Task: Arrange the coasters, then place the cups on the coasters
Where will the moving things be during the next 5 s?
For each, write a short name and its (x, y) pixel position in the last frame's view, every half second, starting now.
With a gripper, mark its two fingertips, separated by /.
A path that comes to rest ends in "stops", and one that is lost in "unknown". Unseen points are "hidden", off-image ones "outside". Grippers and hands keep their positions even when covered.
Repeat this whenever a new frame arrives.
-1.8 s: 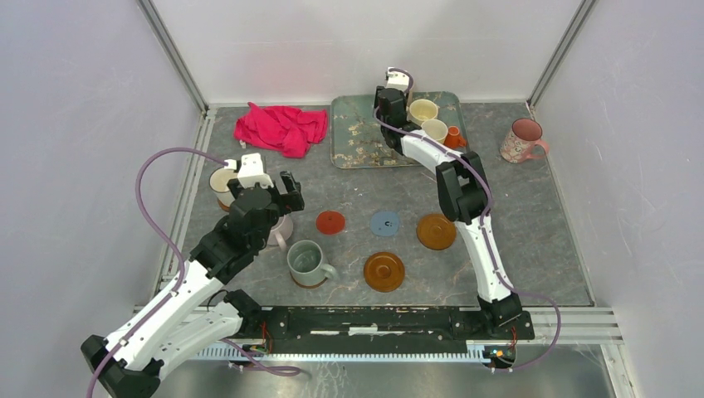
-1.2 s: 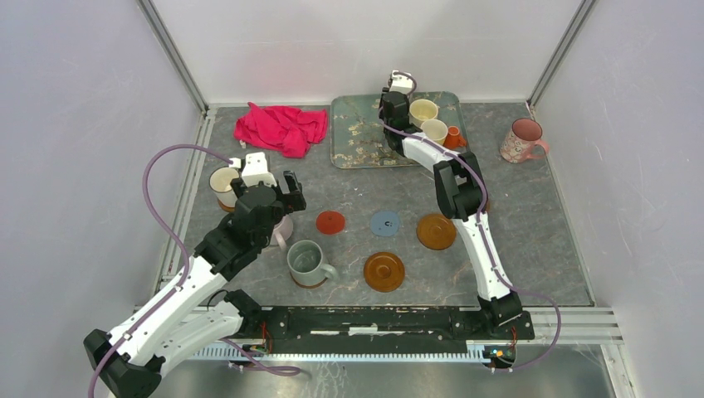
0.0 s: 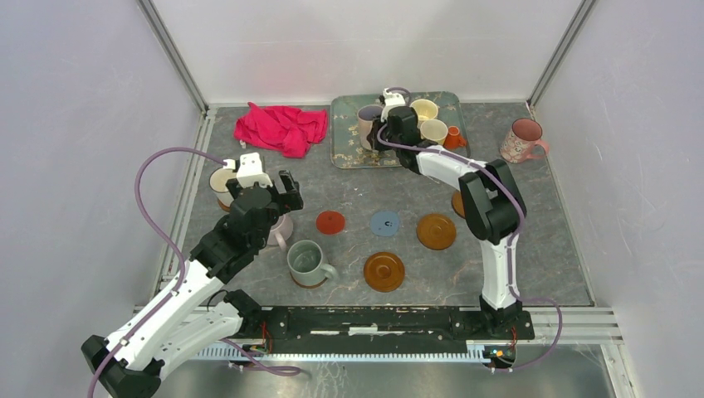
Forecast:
beige mug with purple interior: (372, 126) (378, 143) (380, 143) (378, 143) (377, 144) (375, 148) (376, 154) (383, 178) (389, 210) (387, 243) (384, 258)
robot's right gripper: (369, 137)/(374, 136) (378, 156)/(384, 155) (377, 158)/(393, 155) (379, 163)/(393, 160) (383, 161)/(387, 160) (382, 164)/(387, 162) (384, 170)/(389, 168) (392, 198)/(397, 196) (398, 231)/(403, 228) (399, 267)/(403, 263) (396, 278)/(400, 274)

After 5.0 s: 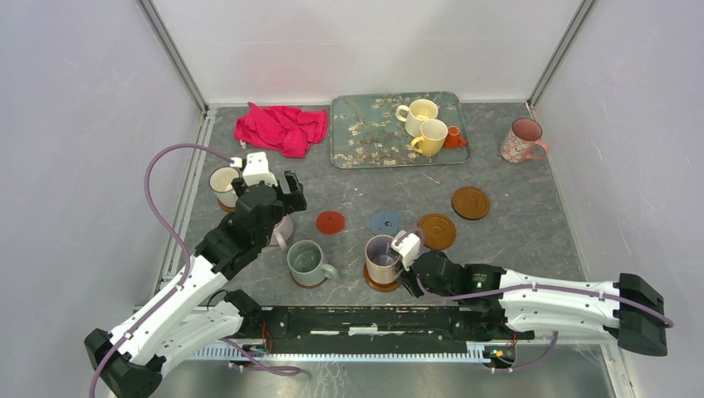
robot's right gripper: (396, 279)/(400, 274) (397, 281)/(400, 277) (395, 282)/(399, 278) (392, 285)/(400, 275) (382, 283)/(401, 261) (373, 236)/(402, 216) (397, 179)/(430, 172) (428, 147)/(459, 150) (480, 126)/(510, 136) (515, 101)/(544, 114) (523, 108)/(550, 120)

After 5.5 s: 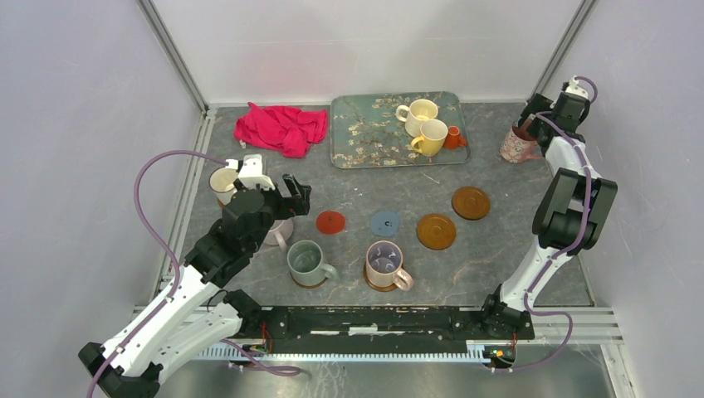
pink patterned mug: (524, 141) (520, 141) (510, 140) (500, 138) (500, 138) (499, 137) (495, 140) (492, 143) (493, 148) (493, 143) (477, 163)
robot's right gripper: (519, 120)/(545, 133) (516, 123)/(540, 136) (502, 124)/(527, 137) (480, 130)/(506, 141) (487, 145)/(511, 154) (489, 154)/(503, 159) (492, 150)/(498, 152) (489, 152)/(495, 153) (492, 157)/(497, 158) (493, 151)/(498, 153) (485, 173)/(490, 174)

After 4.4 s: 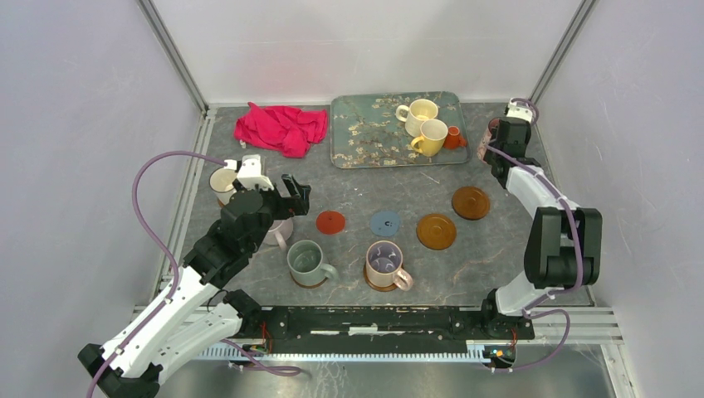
pink patterned mug: (495, 141) (479, 160) (459, 180) (442, 201) (437, 216) (438, 219) stops
robot's right gripper: (493, 151)/(499, 153) (486, 170)/(492, 171) (460, 194)/(465, 194) (444, 215)/(450, 214) (440, 230)/(446, 229) (440, 233)/(446, 232) (440, 234)/(445, 233) (438, 236)/(449, 234) (428, 224)/(457, 219) (429, 185)/(464, 183) (433, 143)/(466, 145)

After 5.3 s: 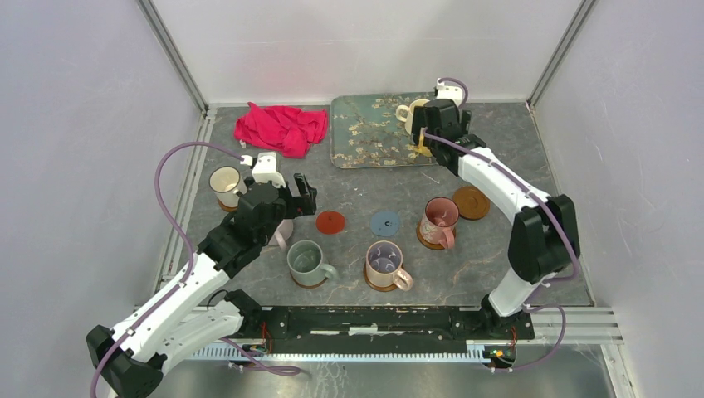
yellow mug: (431, 137) (431, 137) (431, 137) (431, 137) (431, 137) (431, 137) (431, 137) (430, 137) (428, 133) (419, 133) (373, 157)
robot's right gripper: (421, 133)/(452, 136) (417, 139)/(446, 144) (415, 139)/(443, 146) (418, 136)/(443, 146) (421, 147)/(436, 152) (424, 149)/(431, 150) (424, 150)/(430, 151) (426, 153)/(430, 153) (431, 150)/(434, 150) (421, 152)/(424, 151) (381, 174)/(384, 172)

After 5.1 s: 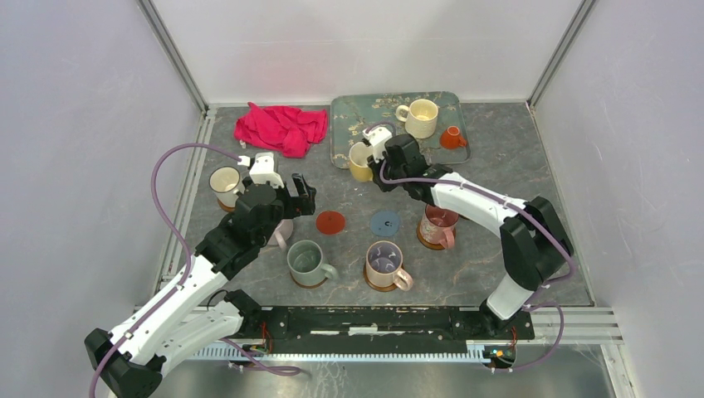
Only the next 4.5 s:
yellow mug: (363, 162) (337, 188) (331, 206) (330, 213) stops
robot's right gripper: (375, 178)/(378, 176) (352, 202)/(355, 199) (348, 220)/(350, 217) (346, 225)/(348, 222) (345, 226)/(347, 223) (345, 225)/(347, 222) (340, 229)/(348, 216) (338, 230)/(354, 205) (361, 194)/(384, 174) (411, 145)/(440, 138)

